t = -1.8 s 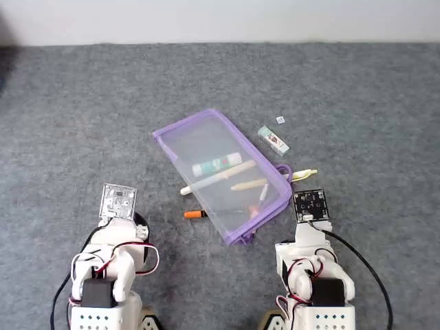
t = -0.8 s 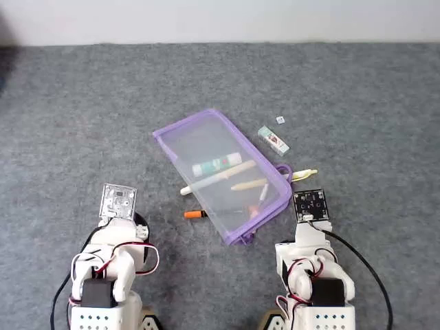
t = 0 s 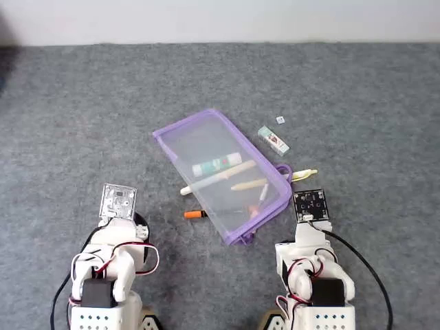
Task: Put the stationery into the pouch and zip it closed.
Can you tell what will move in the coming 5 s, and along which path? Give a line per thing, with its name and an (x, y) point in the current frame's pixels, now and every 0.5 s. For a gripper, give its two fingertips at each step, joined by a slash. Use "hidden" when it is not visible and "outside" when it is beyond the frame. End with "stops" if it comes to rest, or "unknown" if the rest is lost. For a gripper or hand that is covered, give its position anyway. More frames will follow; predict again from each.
purple mesh zipper pouch: (221, 175) (221, 175) (221, 175) (221, 175) (214, 169) (201, 159) (189, 149) (181, 144) (176, 142) (174, 142) (169, 141)
right gripper: (297, 238)/(304, 237) (300, 237)/(307, 237) (297, 224)/(304, 222) (289, 204)/(298, 197) (270, 195)/(280, 185) (245, 195)/(254, 181) (219, 195)/(228, 177) (209, 193)/(217, 173) (204, 190)/(209, 173) (202, 185)/(204, 176) (196, 180)/(199, 174)

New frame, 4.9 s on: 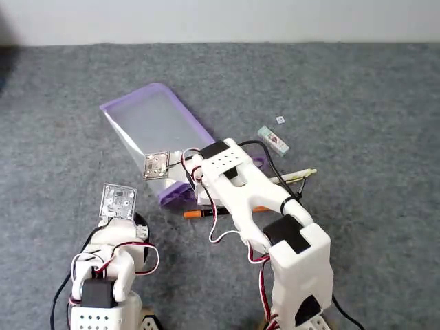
purple mesh zipper pouch: (169, 142) (168, 141) (168, 140) (166, 143) (164, 146) (161, 142) (159, 137) (158, 135) (158, 134) (155, 133) (150, 131)
left gripper: (126, 213)/(133, 212) (126, 213)/(133, 212) (126, 213)/(133, 212) (113, 212)/(120, 211) (100, 210)/(106, 209) (93, 194)/(106, 192) (117, 178)/(146, 177) (120, 170)/(152, 171) (115, 163)/(147, 166) (115, 164)/(140, 167) (111, 158)/(132, 158)
right gripper: (198, 182)/(200, 177) (190, 170)/(192, 164) (182, 157)/(185, 152) (179, 162)/(182, 156) (175, 166)/(179, 161) (167, 153)/(171, 147) (161, 141)/(165, 136) (159, 138)/(163, 133) (158, 137)/(162, 132) (156, 139)/(160, 134) (157, 141)/(161, 136)

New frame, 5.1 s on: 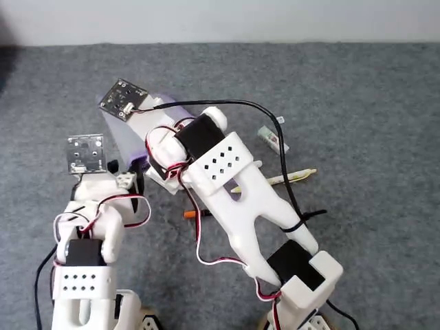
purple mesh zipper pouch: (151, 131) (144, 135) (138, 138) (134, 142) (128, 160) (125, 173) (122, 177) stops
yellow pen: (274, 180) (274, 180) (274, 180) (274, 180) hidden hidden hidden hidden (274, 180) (274, 180) (282, 184)
left gripper: (115, 160)/(135, 161) (104, 165)/(116, 165) (94, 170)/(100, 169) (88, 174)/(93, 173) (75, 177)/(80, 176) (67, 182)/(72, 180) stops
right gripper: (157, 141)/(161, 136) (172, 141)/(176, 136) (188, 139)/(192, 135) (202, 138)/(206, 133) (202, 150)/(206, 145) (211, 165)/(220, 158) (227, 172)/(249, 158) (225, 184)/(244, 168) (243, 184)/(259, 168) (251, 189)/(260, 174) (257, 180)/(264, 170)

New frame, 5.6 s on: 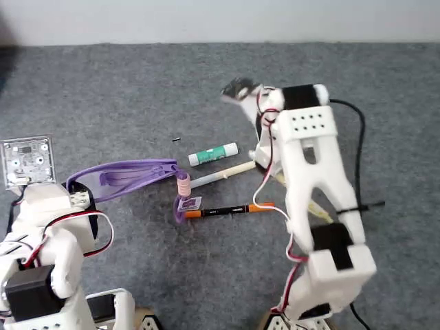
yellow pen: (294, 190) (241, 164) (188, 138) (129, 122) (125, 144) (123, 163) (125, 179) (125, 185) stops
right gripper: (264, 165)/(269, 161) (220, 139)/(230, 135) (175, 113)/(191, 110) (119, 100)/(138, 96) (109, 126)/(129, 114) (126, 143)/(148, 128) (185, 148)/(207, 135) (214, 168)/(235, 155) (217, 196)/(235, 181) (216, 212)/(230, 198) (217, 211)/(228, 200)

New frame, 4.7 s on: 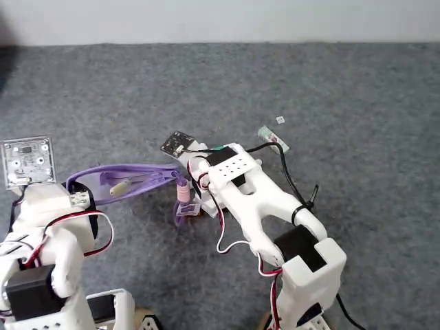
orange and black marker: (229, 210) (232, 208) (236, 206) (235, 198) (228, 184) (208, 166) (142, 145) (105, 162) (121, 182) (129, 187) (129, 186)
pale blue and cream pen: (220, 175) (221, 171) (222, 168) stops
right gripper: (215, 215)/(228, 202) (219, 208)/(228, 198) (223, 201)/(229, 194) (223, 192)/(229, 186) (219, 179)/(226, 174) (200, 163)/(209, 157) (127, 142)/(141, 131) (92, 166)/(104, 153) (99, 175)/(113, 156) (157, 149)/(177, 133) (229, 125)/(252, 117)

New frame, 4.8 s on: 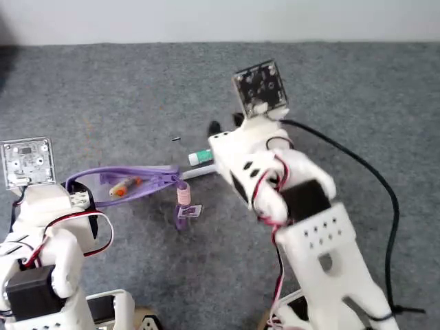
right gripper: (214, 122)/(237, 114) (252, 128)/(275, 122) (263, 138)/(283, 128) (265, 143)/(284, 133) (269, 145)/(285, 134) (266, 140)/(283, 129) (265, 143)/(281, 132) (267, 146)/(280, 137) (270, 145)/(280, 137) (267, 149)/(280, 144) (228, 153)/(245, 148)

